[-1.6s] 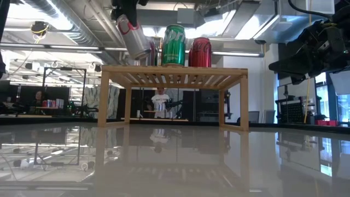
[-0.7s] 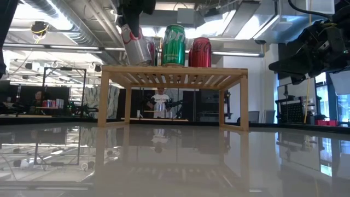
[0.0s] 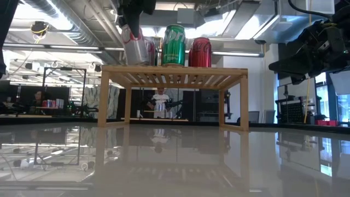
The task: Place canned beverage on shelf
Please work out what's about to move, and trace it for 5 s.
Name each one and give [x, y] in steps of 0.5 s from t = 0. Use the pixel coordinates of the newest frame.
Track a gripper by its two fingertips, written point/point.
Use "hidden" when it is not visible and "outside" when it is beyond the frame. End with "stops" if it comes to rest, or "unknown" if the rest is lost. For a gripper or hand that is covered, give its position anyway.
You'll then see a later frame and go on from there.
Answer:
robot's left gripper: [136, 43]/[140, 37] [138, 43]/[141, 37] [140, 43]/[144, 36] [137, 42]/[141, 35] [132, 31]/[136, 26] [118, 6]/outside [113, 33]/[117, 29] [119, 42]/[122, 40] [126, 40]/[128, 38] [128, 39]/[130, 36] [123, 14]/[124, 10]

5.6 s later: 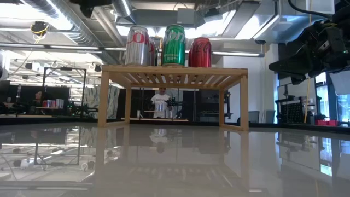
robot's left gripper: [118, 1]/[118, 1] [101, 9]/[101, 9] [95, 19]/[95, 19] [97, 25]/[97, 25] [96, 45]/[96, 45] [95, 43]/[95, 43] [95, 43]/[95, 43] [94, 42]/[94, 42] [90, 38]/[90, 38] [97, 44]/[97, 44] [96, 47]/[96, 47]

